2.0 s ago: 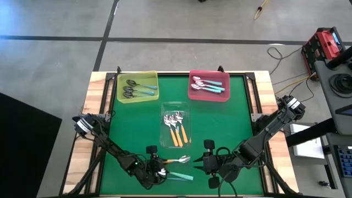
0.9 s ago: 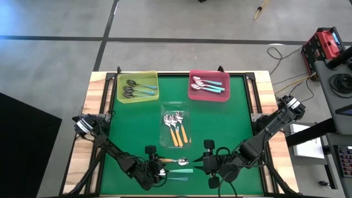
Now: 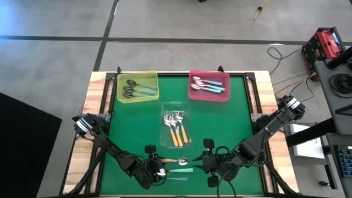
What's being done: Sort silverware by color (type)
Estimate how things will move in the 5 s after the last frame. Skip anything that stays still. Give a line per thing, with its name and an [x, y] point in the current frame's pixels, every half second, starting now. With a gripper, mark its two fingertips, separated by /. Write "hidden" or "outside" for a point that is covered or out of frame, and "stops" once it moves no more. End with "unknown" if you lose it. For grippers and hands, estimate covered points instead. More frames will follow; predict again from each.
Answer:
robot's right gripper: [193, 165]/[193, 161] [193, 165]/[193, 161] [193, 165]/[193, 161] [193, 165]/[193, 161] [192, 164]/[192, 160] [191, 162]/[191, 158] [189, 157]/[189, 153] stops

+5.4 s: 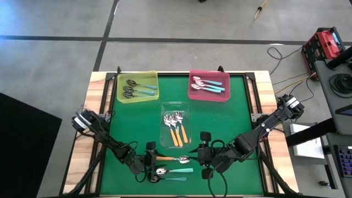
orange-handled silver spoon: [172, 159] [172, 159] [172, 159] [172, 159] [173, 159] [172, 160] [171, 161] [162, 142] [157, 125] [157, 123] [157, 121]
robot's left gripper: [166, 157]/[166, 164] [167, 156]/[167, 163] [167, 155]/[167, 161] [168, 156]/[168, 161] [168, 157]/[168, 159] [169, 159]/[169, 161] [169, 165]/[169, 167] [158, 144]/[159, 146] [151, 126]/[153, 128] stops
robot's right gripper: [189, 156]/[189, 153] [189, 156]/[189, 152] [189, 156]/[189, 152] [189, 156]/[189, 152] [189, 156]/[189, 152] [189, 156]/[189, 153] [188, 157]/[188, 153] [186, 157]/[186, 153] [180, 134]/[182, 131] [166, 126]/[170, 121] [157, 123]/[163, 117]

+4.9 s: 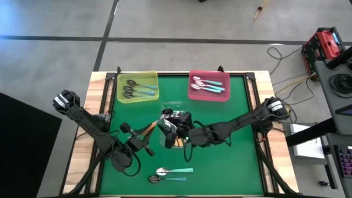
orange-handled silver spoon: [157, 121] [157, 121] [157, 122] [159, 121] [163, 118] [165, 117] [167, 115] [169, 115] [171, 115] [168, 118] [168, 120]
robot's left gripper: [152, 124]/[153, 125] [152, 124]/[153, 126] [152, 124]/[154, 126] [151, 123]/[155, 127] [150, 135]/[153, 144] [142, 146]/[142, 147] [131, 124]/[131, 124] [132, 114]/[132, 114] stops
robot's right gripper: [159, 124]/[165, 117] [155, 120]/[160, 115] [156, 117]/[157, 116] [156, 116]/[156, 116] [163, 112]/[164, 112] [166, 109]/[166, 108] [166, 107]/[167, 106] [166, 114]/[167, 113] [173, 118]/[174, 117] [165, 116]/[166, 115] [160, 119]/[161, 119]

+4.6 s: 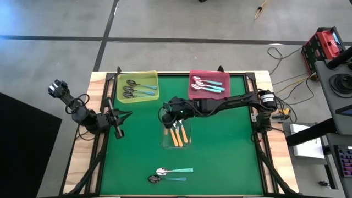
orange-handled silver spoon: [167, 119] [169, 121] [171, 124] [172, 126] stops
robot's right gripper: [163, 116]/[164, 116] [162, 119]/[163, 118] [171, 120]/[172, 119] stops

